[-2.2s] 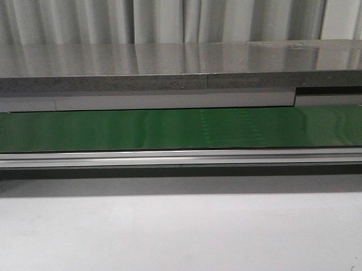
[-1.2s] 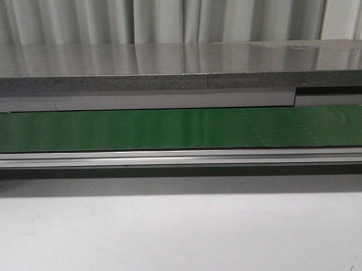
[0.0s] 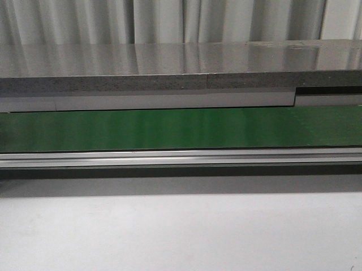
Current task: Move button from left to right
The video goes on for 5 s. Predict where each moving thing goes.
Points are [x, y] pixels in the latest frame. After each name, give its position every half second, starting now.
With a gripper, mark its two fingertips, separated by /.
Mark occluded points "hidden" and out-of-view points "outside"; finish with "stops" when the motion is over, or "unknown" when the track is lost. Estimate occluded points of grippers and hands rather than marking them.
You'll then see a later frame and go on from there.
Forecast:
black push button with yellow cap: hidden hidden [18, 127] [32, 126] [55, 126] [79, 125] [105, 125] [132, 124] [158, 124] [183, 123] [208, 123]
robot's right gripper: outside outside outside outside outside outside outside outside outside outside [343, 66]/outside

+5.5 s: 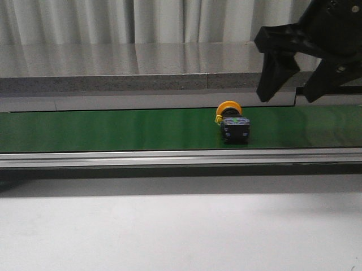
black push button with yellow cap: [233, 123] [257, 122] [296, 101] [337, 70] hidden hidden hidden hidden hidden hidden hidden
robot's right gripper: [264, 97]/[300, 98] [246, 118]/[281, 119] [257, 128]/[282, 127] outside outside outside outside outside outside outside outside

